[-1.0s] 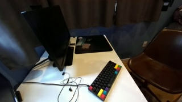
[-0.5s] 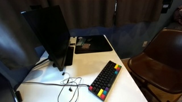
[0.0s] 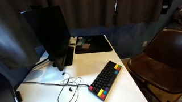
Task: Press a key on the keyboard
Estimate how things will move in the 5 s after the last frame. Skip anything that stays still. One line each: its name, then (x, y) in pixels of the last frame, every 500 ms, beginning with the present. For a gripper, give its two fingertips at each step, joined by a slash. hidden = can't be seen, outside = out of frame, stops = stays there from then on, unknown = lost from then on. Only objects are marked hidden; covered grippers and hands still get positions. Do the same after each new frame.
gripper: (167, 9)/(163, 13) (167, 9)/(163, 13) (153, 25)/(158, 31) (140, 39)/(147, 46) (139, 39)/(146, 46) (122, 49)/(126, 57) (110, 56)/(112, 65) (108, 57)/(109, 66) (103, 64)/(103, 73) (100, 72)/(100, 76) (97, 76)/(97, 76)

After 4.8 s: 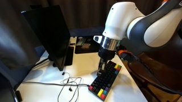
gripper: (98, 75)/(98, 75) (96, 78)/(96, 78) (96, 78)/(96, 78) (96, 78)/(96, 79) (96, 79)/(96, 79) (96, 80)/(96, 80) (95, 80)/(95, 80) (95, 79)/(95, 79) (94, 78)/(94, 79) (93, 74)/(92, 78) (94, 66)/(92, 75)

